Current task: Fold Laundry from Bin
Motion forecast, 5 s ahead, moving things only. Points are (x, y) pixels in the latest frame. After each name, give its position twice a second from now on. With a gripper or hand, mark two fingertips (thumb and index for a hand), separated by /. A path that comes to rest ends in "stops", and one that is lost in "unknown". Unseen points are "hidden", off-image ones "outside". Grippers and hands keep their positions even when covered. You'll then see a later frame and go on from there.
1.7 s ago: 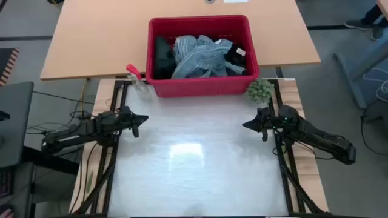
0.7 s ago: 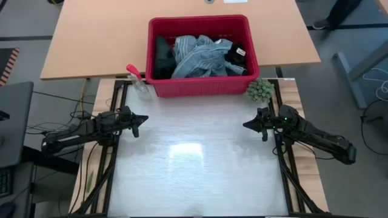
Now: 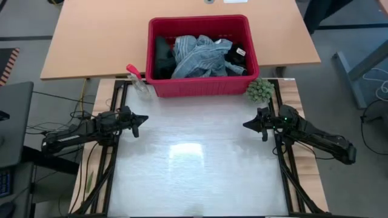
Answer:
hand on the left: outside outside outside outside outside outside outside (139, 206)/(136, 195) (137, 198)/(134, 187) (136, 196)/(132, 185) (127, 200)/(123, 191)
robot's left gripper: (148, 118)/(148, 118) (148, 118)/(148, 118) (148, 114)/(148, 114) (149, 111)/(149, 111) (155, 104)/(157, 109) (161, 98)/(164, 106) (174, 66)/(178, 74) (171, 51)/(176, 57) (166, 56)/(169, 62) (161, 55)/(163, 61) (159, 50)/(159, 50)
robot's right gripper: (243, 125)/(242, 125) (243, 125)/(242, 125) (244, 118)/(243, 117) (247, 105)/(247, 104) (230, 93)/(230, 90) (211, 91)/(212, 86) (214, 112)/(214, 108) (216, 125)/(215, 120) (214, 120)/(215, 116) (214, 118)/(214, 113) (214, 117)/(214, 112)

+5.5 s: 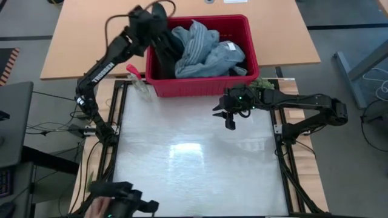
dark green jeans: (167, 47) (162, 39) (162, 62) (167, 96) (175, 127) (177, 139) (175, 141) (172, 143) (170, 145) (170, 148) (170, 149)
blue striped garment: (206, 53) (205, 57) (201, 58) (198, 59) stops
robot's left gripper: (153, 18)/(153, 18) outside (153, 29)/(153, 29) (155, 82)/(155, 82) (172, 134)/(172, 134) (166, 154)/(166, 155) (167, 137)/(165, 144) (141, 148)/(143, 152) (154, 145)/(153, 150) (170, 112)/(172, 117) (168, 114)/(169, 119)
robot's right gripper: (213, 115)/(213, 110) (212, 107)/(213, 102) (212, 102)/(212, 98) (213, 108)/(214, 103) (217, 123)/(217, 118) (212, 130)/(212, 126) (210, 133)/(210, 127) (210, 128)/(210, 121) (210, 128)/(210, 120) (210, 133)/(210, 126) (212, 137)/(212, 130)

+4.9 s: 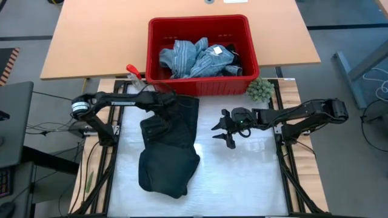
dark green jeans: (170, 148) (171, 154) (172, 160) (171, 160) (171, 161) (170, 161) (170, 160) (175, 157) (193, 152) (205, 151) (208, 153)
robot's left gripper: (168, 112)/(169, 117) (172, 127)/(172, 127) (182, 119)/(182, 119) (181, 121)/(181, 121) (181, 120)/(181, 120) (180, 120)/(180, 120) (180, 114)/(180, 117) (173, 107)/(174, 114) (171, 100)/(173, 108) (179, 111)/(180, 118) (188, 123)/(190, 131)
robot's right gripper: (212, 137)/(211, 129) (214, 138)/(213, 130) (213, 137)/(213, 130) (197, 129)/(199, 124) (193, 131)/(195, 126) (186, 132)/(189, 126) (183, 130)/(184, 127) (187, 128)/(187, 127) (209, 127)/(209, 126) (224, 128)/(224, 126) (226, 133)/(226, 132)

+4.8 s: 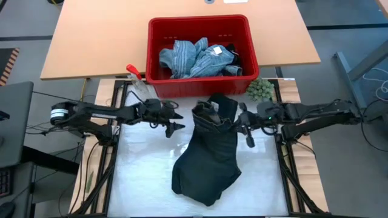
dark green jeans: (209, 152) (208, 155) (208, 155) (208, 154) (208, 154) (206, 155) (202, 156) (199, 156) stops
robot's left gripper: (184, 119)/(185, 126) (197, 127)/(199, 135) (205, 117)/(209, 126) (210, 126)/(213, 134) (215, 130)/(215, 131) (213, 120)/(213, 122) (199, 130)/(198, 131) (202, 141)/(201, 142) (202, 141)/(202, 142) (202, 141)/(202, 142) (202, 130)/(201, 135)
robot's right gripper: (226, 130)/(226, 129) (230, 135)/(230, 134) (233, 139)/(233, 138) (234, 140)/(235, 138) (234, 141)/(235, 139) (234, 134)/(234, 131) (240, 133)/(242, 124) (229, 126)/(231, 115) (222, 129)/(221, 119) (219, 131)/(217, 122) (218, 130)/(218, 130)

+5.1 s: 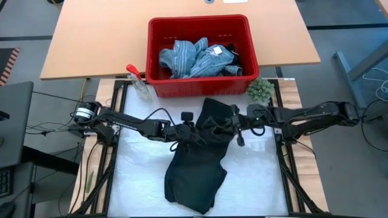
dark green jeans: (199, 157) (201, 157) (201, 157) (201, 157) (200, 156) (192, 142) (181, 117) (179, 85) (173, 74) (177, 76) (183, 86)
robot's left gripper: (200, 129)/(200, 135) (205, 130)/(206, 140) (206, 129)/(207, 139) (212, 136)/(211, 143) (209, 134)/(209, 134) (188, 119)/(188, 120) (144, 89)/(144, 90) (133, 65)/(132, 66) (124, 48)/(123, 49) (142, 20)/(142, 21) (156, 6)/(156, 7)
robot's right gripper: (219, 130)/(219, 129) (226, 139)/(226, 139) (225, 140)/(225, 139) (225, 140)/(225, 140) (225, 132)/(226, 129) (246, 107)/(248, 100) (228, 110)/(229, 105) (208, 99)/(208, 97) (209, 94)/(209, 94) (179, 122)/(179, 122) (203, 141)/(203, 141)

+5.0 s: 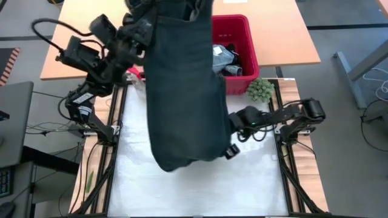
dark green jeans: (183, 86) (209, 98) (222, 107) (234, 115) (247, 123) (251, 128) (243, 122) (235, 120) (231, 119) stops
robot's left gripper: (156, 6)/(156, 7) (168, 8)/(168, 8) (180, 36)/(181, 36) (178, 43)/(184, 48) (167, 49)/(173, 55) (169, 86)/(170, 97) (185, 134)/(182, 147) (190, 135)/(187, 147) (192, 125)/(188, 136) (190, 110)/(188, 121) (202, 108)/(200, 118)
robot's right gripper: (203, 141)/(203, 141) (243, 128)/(243, 128) (253, 125)/(253, 125) (256, 120)/(256, 120) (269, 111)/(269, 111) (258, 102)/(258, 102) (249, 94)/(249, 94) (238, 89)/(238, 89) (235, 89)/(235, 89) (235, 86)/(235, 86) (226, 87)/(226, 86)

